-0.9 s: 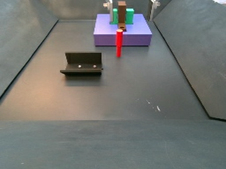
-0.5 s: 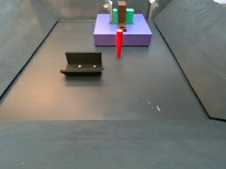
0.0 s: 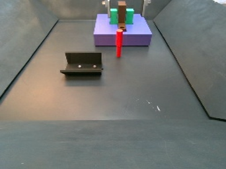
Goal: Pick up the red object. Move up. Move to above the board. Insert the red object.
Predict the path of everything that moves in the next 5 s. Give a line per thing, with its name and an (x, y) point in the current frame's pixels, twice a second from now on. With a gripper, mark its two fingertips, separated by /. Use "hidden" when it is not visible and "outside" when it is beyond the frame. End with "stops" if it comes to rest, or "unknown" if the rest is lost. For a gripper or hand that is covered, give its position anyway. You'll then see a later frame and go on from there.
gripper: (109, 15)/(140, 15) (109, 19)/(137, 19) (110, 21)/(136, 20) (106, 21)/(132, 21) (104, 24)/(129, 24) (106, 30)/(130, 30) (108, 33)/(132, 33) (110, 39)/(133, 38) (117, 40)/(127, 40) stops

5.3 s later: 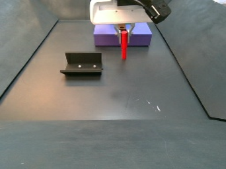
red peg: (124, 44) (124, 28) (129, 1) hidden hidden hidden hidden (120, 5) (126, 11) (122, 13) (122, 15)
gripper: (118, 42)/(128, 41) (118, 25)/(129, 24) outside outside outside outside outside (111, 0)/outside (120, 6)/(130, 6) (116, 8)/(126, 8) (116, 9)/(126, 9)

